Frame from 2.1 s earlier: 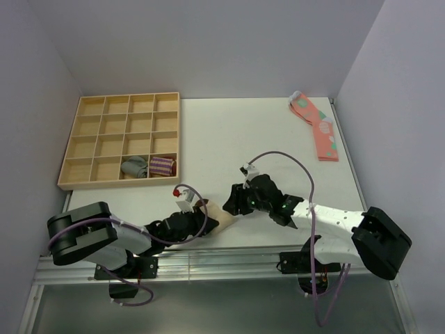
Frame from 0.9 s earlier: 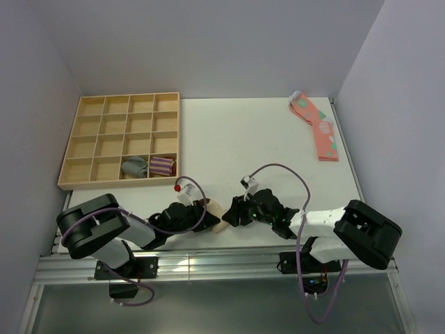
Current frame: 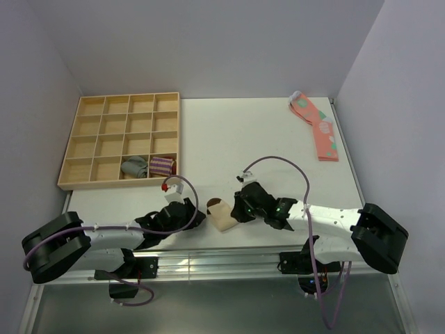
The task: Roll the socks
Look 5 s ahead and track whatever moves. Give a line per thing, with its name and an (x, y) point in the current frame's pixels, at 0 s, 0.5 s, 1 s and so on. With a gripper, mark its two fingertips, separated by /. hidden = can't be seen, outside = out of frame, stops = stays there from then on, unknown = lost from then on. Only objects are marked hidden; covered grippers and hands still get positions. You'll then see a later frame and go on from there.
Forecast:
beige sock with brown toe: (222, 215) (224, 215) (225, 216) (225, 215) (225, 215) (226, 215) (227, 215) (225, 216) (219, 217) (214, 218) (212, 219)
robot's left gripper: (200, 216)/(204, 215) (207, 209)/(210, 209) (209, 210)/(213, 209) (203, 213)/(209, 214) (212, 212)/(223, 217) (218, 218)/(229, 225) (223, 221)/(226, 223) (223, 224)/(223, 224) (216, 225)/(216, 225) (211, 226)/(211, 226) (209, 228)/(209, 228)
robot's right gripper: (233, 214)/(234, 213) (233, 213)/(234, 213) (231, 211)/(232, 211) (231, 210)/(232, 210) (230, 211)/(231, 210) (230, 211)/(231, 210) (230, 211)/(231, 211) (226, 212)/(235, 210) (221, 201)/(232, 198) (221, 209)/(231, 205) (215, 214)/(223, 208)

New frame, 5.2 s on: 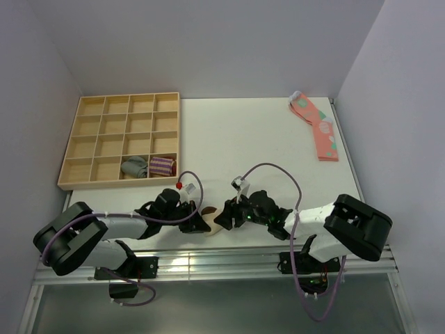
beige sock with brown toe: (211, 220) (212, 220) (213, 219) (215, 219) (222, 220) (225, 220) (226, 220) (226, 219) (227, 217) stops
robot's left gripper: (209, 229)/(209, 229) (209, 229)/(210, 229) (197, 213)/(203, 212) (202, 211)/(209, 212) (209, 216)/(217, 220) (218, 218)/(226, 223) (220, 217)/(228, 222) (223, 218)/(224, 219) (222, 214)/(224, 214) (225, 212)/(227, 212) (226, 211)/(227, 212)
robot's right gripper: (214, 220)/(222, 213) (216, 215)/(216, 215) (214, 212)/(214, 212) (218, 212)/(218, 212) (223, 214)/(223, 214) (225, 215)/(225, 215) (226, 216)/(226, 216) (224, 215)/(230, 213) (229, 205)/(240, 203) stops

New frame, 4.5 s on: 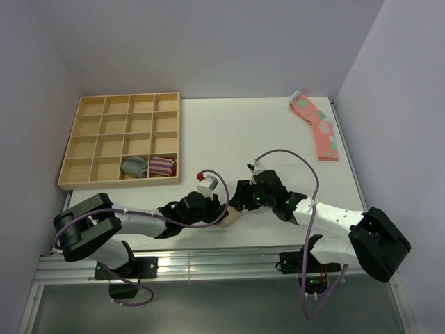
beige sock with brown toe: (229, 216) (229, 216) (229, 216) (228, 215) (226, 213) (228, 210) (232, 206) hidden hidden hidden hidden
robot's left gripper: (225, 212)/(227, 212) (226, 211)/(227, 212) (227, 211)/(228, 211) (226, 210)/(228, 210) (214, 209)/(222, 210) (211, 209)/(224, 213) (214, 202)/(227, 208) (218, 205)/(228, 214) (218, 207)/(226, 214) (220, 207)/(226, 213) (234, 208)/(240, 213)
robot's right gripper: (229, 202)/(240, 201) (229, 206)/(238, 203) (231, 206)/(238, 204) (232, 203)/(232, 203) (227, 202)/(227, 202) (226, 201)/(226, 201) (225, 201)/(225, 201) (224, 201)/(224, 201) (223, 201)/(223, 201) (223, 200)/(226, 200) (233, 191)/(244, 191)

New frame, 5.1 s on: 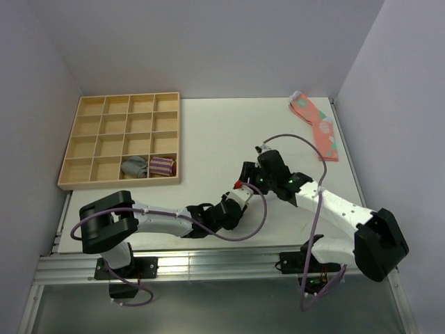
beige sock with brown toe: hidden (209, 184) hidden hidden (110, 172) (110, 172) (109, 172) (109, 172) stops
robot's left gripper: (233, 209)/(239, 214) (193, 180)/(200, 181) (113, 156)/(119, 152) (95, 165)/(100, 162) (102, 172)/(107, 169) (103, 172)/(107, 169) (103, 172)/(109, 169) (102, 173)/(110, 169) (104, 171)/(115, 165) (103, 166)/(116, 158) (131, 144)/(145, 136)
robot's right gripper: (235, 187)/(246, 188) (243, 173)/(254, 176) (237, 177)/(248, 179) (233, 179)/(243, 180) (232, 181)/(242, 182) (232, 180)/(243, 181) (233, 180)/(243, 181) (233, 179)/(244, 180) (233, 179)/(244, 180) (232, 180)/(242, 180) (236, 176)/(247, 176)

